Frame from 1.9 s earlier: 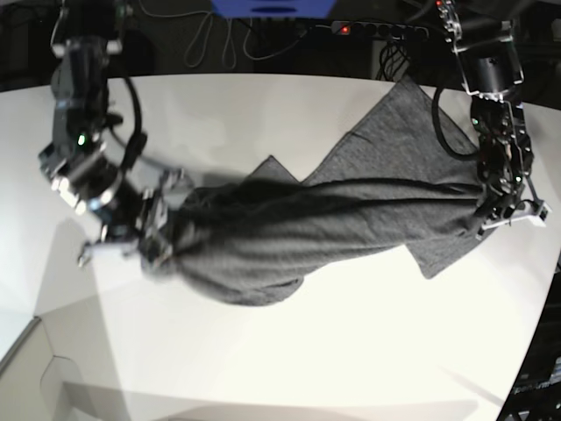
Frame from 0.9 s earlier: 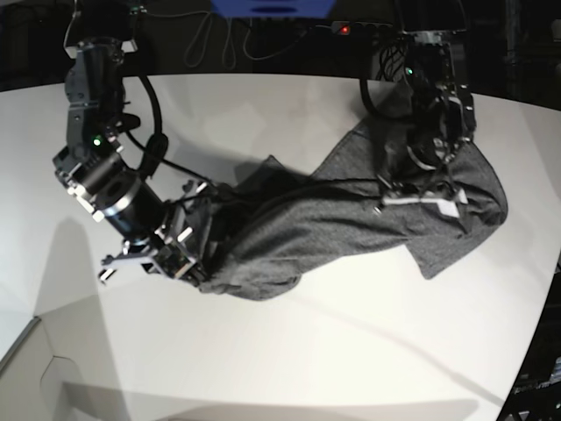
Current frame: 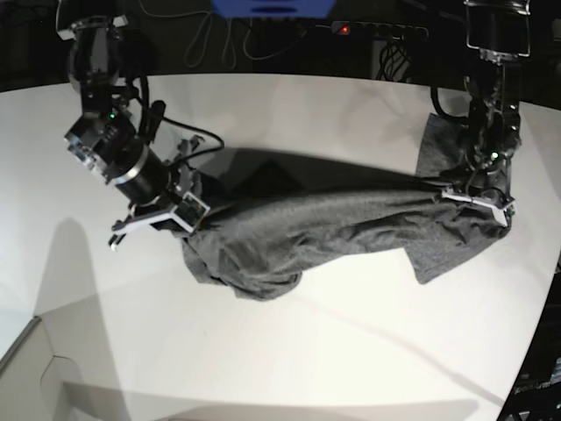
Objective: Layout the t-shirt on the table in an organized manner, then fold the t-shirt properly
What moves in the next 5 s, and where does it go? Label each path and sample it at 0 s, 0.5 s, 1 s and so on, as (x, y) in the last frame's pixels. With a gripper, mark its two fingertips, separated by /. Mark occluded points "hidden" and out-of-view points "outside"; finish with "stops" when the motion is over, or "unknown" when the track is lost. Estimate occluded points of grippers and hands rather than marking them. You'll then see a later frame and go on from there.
grey t-shirt: (351, 223) (351, 223) (349, 223) (349, 223) (349, 223) (349, 223) (343, 221) (326, 216) (297, 205) (290, 200) (286, 196)
robot's right gripper: (194, 228)/(192, 230) (168, 272)/(158, 281) (205, 195)/(178, 215) (241, 185)/(220, 201) (249, 190)/(228, 205) (240, 207)/(239, 208) (209, 192)/(208, 193) (107, 188)/(105, 189) (30, 202)/(28, 202) outside (80, 148)/(77, 149)

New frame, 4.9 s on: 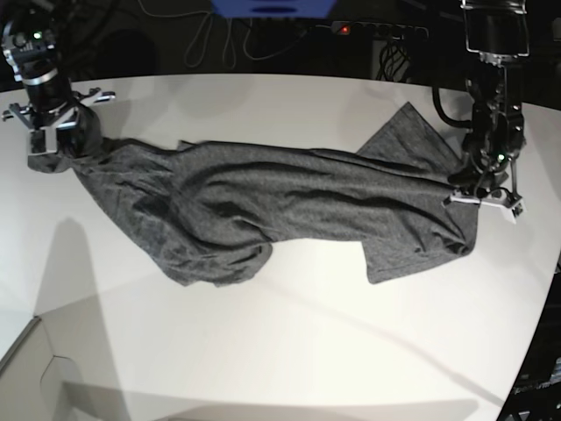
grey t-shirt: (286, 196) (285, 195) (284, 193) (287, 188) (289, 186) (291, 197) (294, 215) (292, 199) (289, 189) stops
robot's left gripper: (473, 196)/(469, 199) (474, 221)/(470, 224) (477, 183)/(473, 186) (510, 162)/(507, 165) (509, 161)/(506, 165) (509, 161)/(506, 164) (507, 164)/(504, 167) (504, 174)/(501, 178) stops
robot's right gripper: (72, 153)/(70, 153) (51, 161)/(39, 161) (66, 236)/(54, 237) (163, 272)/(144, 278) (262, 262)/(235, 281) (252, 278)/(251, 279) (120, 350)/(118, 350) (114, 180)/(113, 181) (139, 139)/(133, 144) (104, 224)/(83, 235) (235, 291)/(204, 313)

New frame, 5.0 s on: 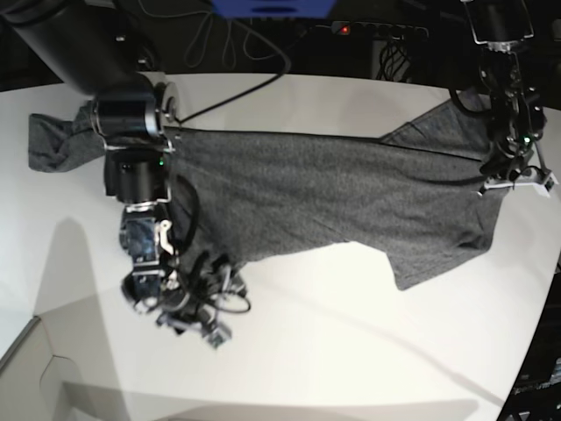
grey t-shirt: (288, 189) (288, 189) (288, 189) (288, 189) (282, 212) (277, 224) (274, 233) (273, 233) (276, 229) (280, 228) (284, 225)
robot's left gripper: (503, 177)/(500, 181) (499, 176)/(496, 180) (499, 176)/(496, 180) (499, 176)/(496, 180) (499, 174)/(496, 177) (496, 172)/(493, 176) (504, 197)/(500, 201) (488, 264)/(486, 269) (414, 297)/(411, 301) (420, 284)/(415, 286) (492, 262)/(488, 265)
robot's right gripper: (235, 291)/(204, 313) (229, 282)/(198, 296) (218, 280)/(185, 290) (216, 275)/(212, 277) (159, 418)/(154, 418) outside outside outside outside (162, 411)/(157, 412) (157, 405)/(152, 406)

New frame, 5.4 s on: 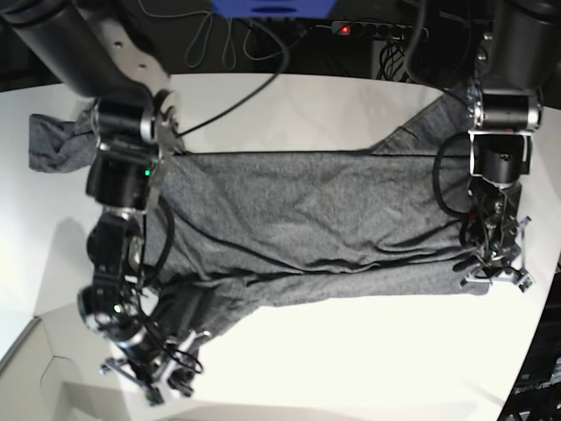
robot's left gripper: (498, 268)/(494, 272) (504, 268)/(500, 272) (502, 258)/(499, 261) (499, 254)/(495, 258) (501, 249)/(498, 253) (486, 319)/(482, 323) (377, 324)/(357, 335) (362, 314)/(332, 331) (364, 303)/(334, 319) (355, 312)/(348, 315) (362, 327)/(347, 336)
robot's right gripper: (180, 384)/(176, 386) outside (320, 341)/(318, 345) (334, 398)/(330, 404) (347, 390)/(331, 412) (276, 349)/(254, 371) (169, 224)/(143, 242) (135, 175)/(109, 191) stops

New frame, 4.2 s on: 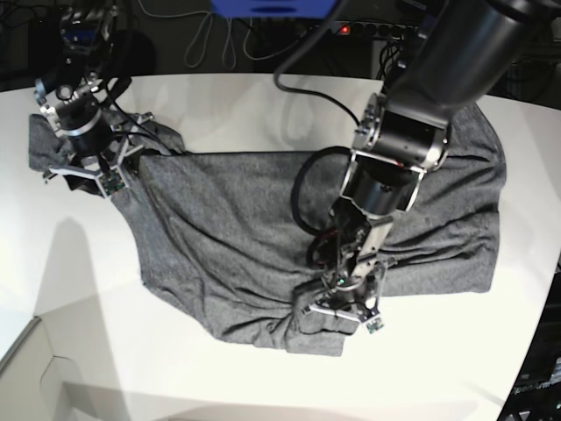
robot's left gripper: (354, 305)/(343, 311) (375, 342)/(370, 345) (358, 310)/(343, 319) (350, 294)/(326, 313) (353, 298)/(341, 308) (360, 346)/(359, 347) (420, 383)/(420, 383) (435, 419)/(434, 419) (386, 370)/(384, 371) (394, 343)/(372, 357) (397, 313)/(378, 329)
robot's right gripper: (133, 177)/(106, 192) (132, 177)/(105, 191) (133, 177)/(106, 191) (133, 177)/(106, 192) (133, 177)/(106, 192) (133, 176)/(106, 191) (135, 175)/(108, 190) (138, 174)/(111, 188) (138, 168)/(111, 182) stops

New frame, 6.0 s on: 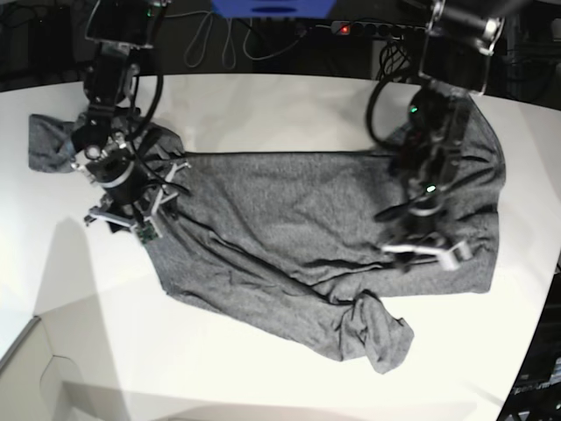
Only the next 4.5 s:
grey t-shirt: (298, 225) (295, 217) (288, 209) (280, 200) (280, 200) (280, 199) (279, 196) (277, 191) stops
robot's left gripper: (416, 263)/(395, 276) (482, 208)/(465, 223) (500, 213)/(483, 229) (523, 256)/(505, 273) (452, 239)/(434, 255) (475, 237)/(457, 252) (440, 318)/(422, 336) (370, 318)/(348, 330) (416, 278)/(394, 289) (449, 263)/(428, 274)
robot's right gripper: (172, 217)/(147, 230) (163, 173)/(162, 174) (124, 144)/(123, 144) (153, 219)/(151, 220) (264, 280)/(263, 281) (252, 281)/(251, 282) (216, 237)/(215, 238) (204, 201)/(202, 202) (175, 227)/(173, 227) (188, 235)/(187, 236)

